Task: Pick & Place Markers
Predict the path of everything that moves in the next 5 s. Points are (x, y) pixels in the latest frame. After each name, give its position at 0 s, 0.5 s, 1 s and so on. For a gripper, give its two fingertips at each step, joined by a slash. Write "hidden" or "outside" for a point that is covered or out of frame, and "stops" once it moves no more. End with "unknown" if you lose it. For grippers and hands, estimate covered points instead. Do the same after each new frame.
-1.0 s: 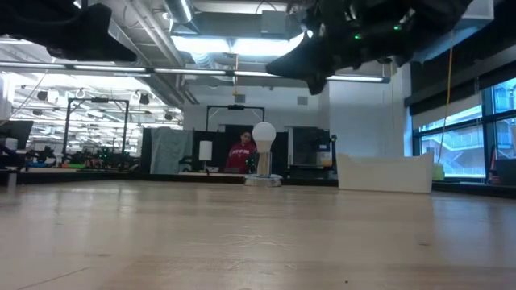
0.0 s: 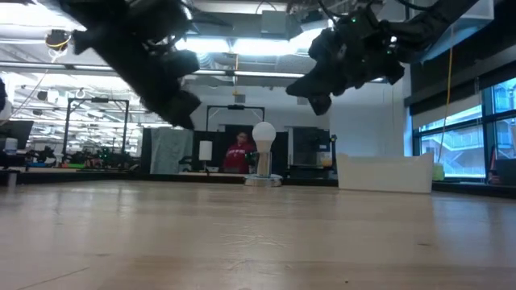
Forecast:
robot's left gripper: (192, 129)/(192, 129) (232, 87)/(232, 87) (174, 72)/(174, 72) (164, 76)/(164, 76) (158, 53)/(158, 53) (145, 44)/(145, 43) (144, 50)/(144, 50) (144, 81)/(144, 81) (144, 87)/(144, 86) stops
robot's right gripper: (286, 89)/(286, 89) (303, 46)/(303, 46) (335, 23)/(335, 23) (367, 25)/(367, 26) (380, 59)/(380, 60) (404, 59)/(403, 59) (408, 82)/(407, 82) (403, 91)/(402, 91) (396, 97)/(395, 98) stops

